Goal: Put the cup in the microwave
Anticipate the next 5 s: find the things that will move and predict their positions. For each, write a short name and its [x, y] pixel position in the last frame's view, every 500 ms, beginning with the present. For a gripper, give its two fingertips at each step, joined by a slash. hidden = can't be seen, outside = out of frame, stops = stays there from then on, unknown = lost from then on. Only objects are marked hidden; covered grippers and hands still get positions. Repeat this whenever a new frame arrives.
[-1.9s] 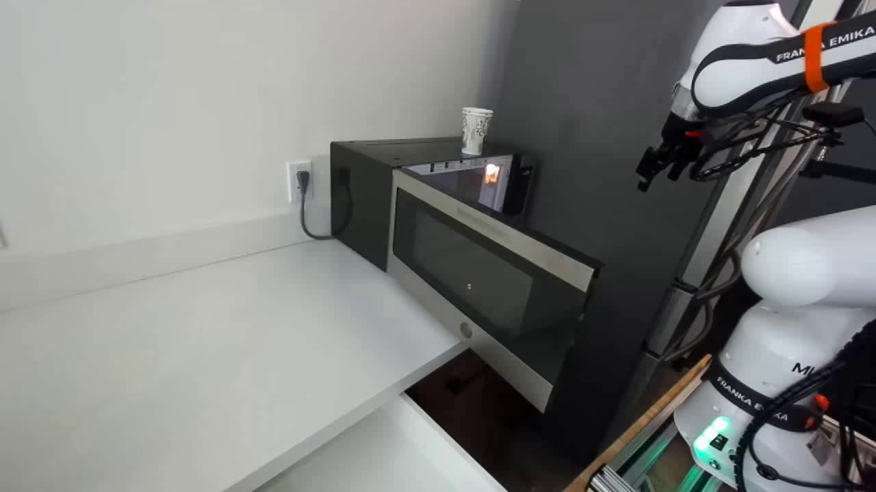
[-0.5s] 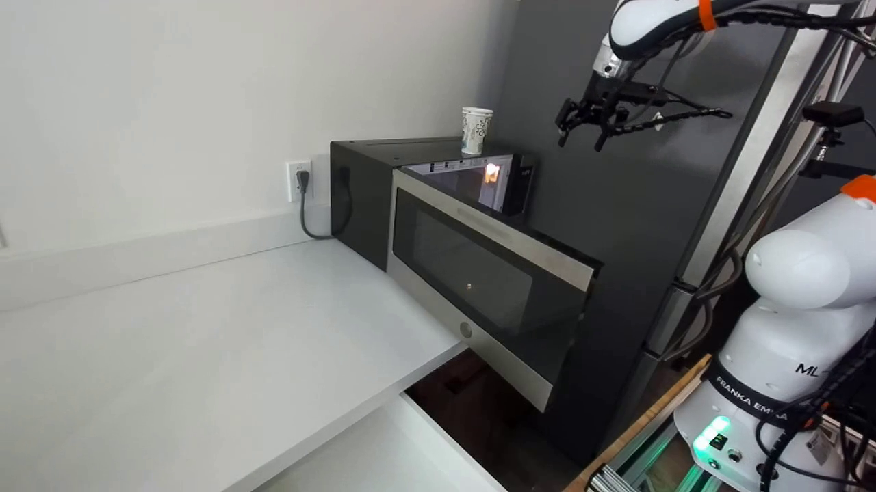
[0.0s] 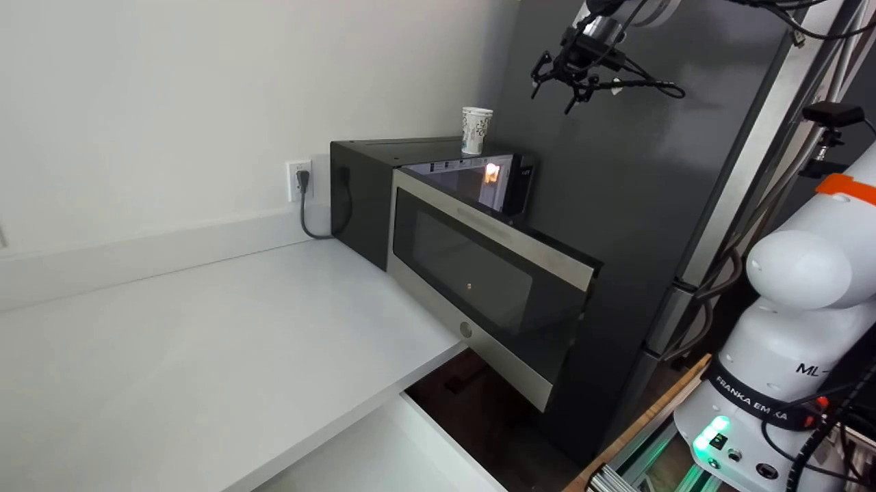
white patterned paper cup: [475, 130] [475, 130] [475, 130] [475, 130] [475, 130] [477, 130] [485, 126] [505, 127] [531, 160] [536, 168] [522, 197]
gripper: [566, 113]/[535, 99] [563, 111]/[532, 97] [552, 113]/[522, 99] [520, 118]/[495, 106] [509, 122]/[489, 112] [505, 126]/[490, 119] [504, 123]/[503, 122] [524, 117]/[522, 116] [555, 146]/[554, 146] [557, 155]/[555, 155] [540, 187]/[539, 187]

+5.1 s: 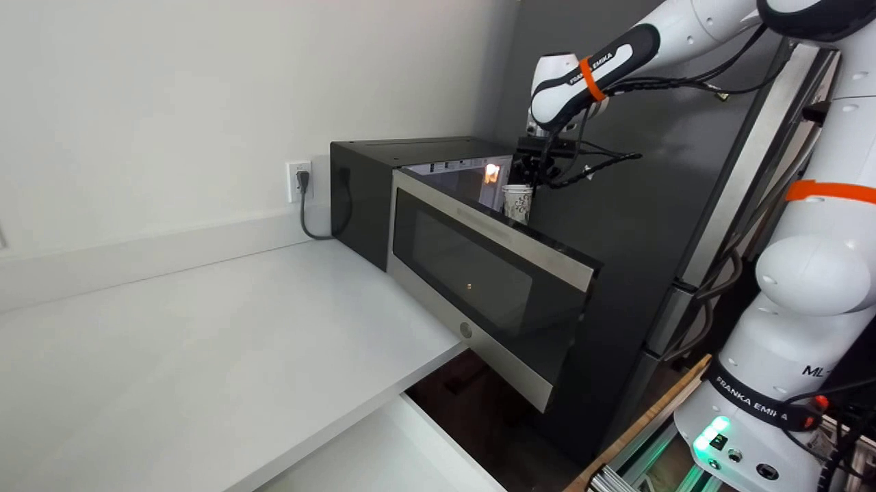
white patterned paper cup: [517, 208] [488, 209] [479, 208] [469, 207] [460, 206] stops
gripper: [533, 195]/[532, 195] [504, 197]/[502, 197] [491, 197]/[490, 197] [478, 194]/[477, 194] [468, 196]/[467, 196] [460, 196]/[459, 196] [464, 196]/[451, 198] [470, 192]/[449, 196] [475, 185]/[453, 189] [471, 184]/[450, 187] [476, 176]/[455, 181]

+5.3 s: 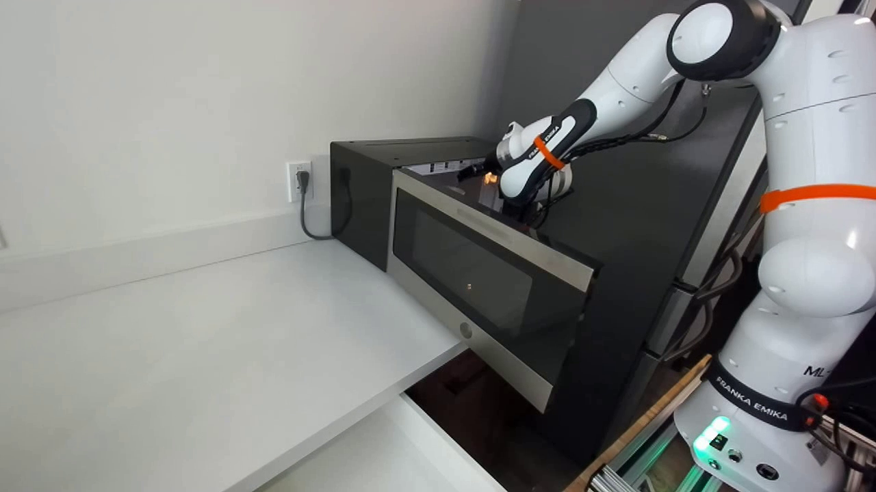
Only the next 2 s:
gripper: [480, 173]/[459, 179] [487, 179]/[466, 185] [510, 179]/[487, 181] [524, 156]/[495, 148] [542, 138]/[510, 128]

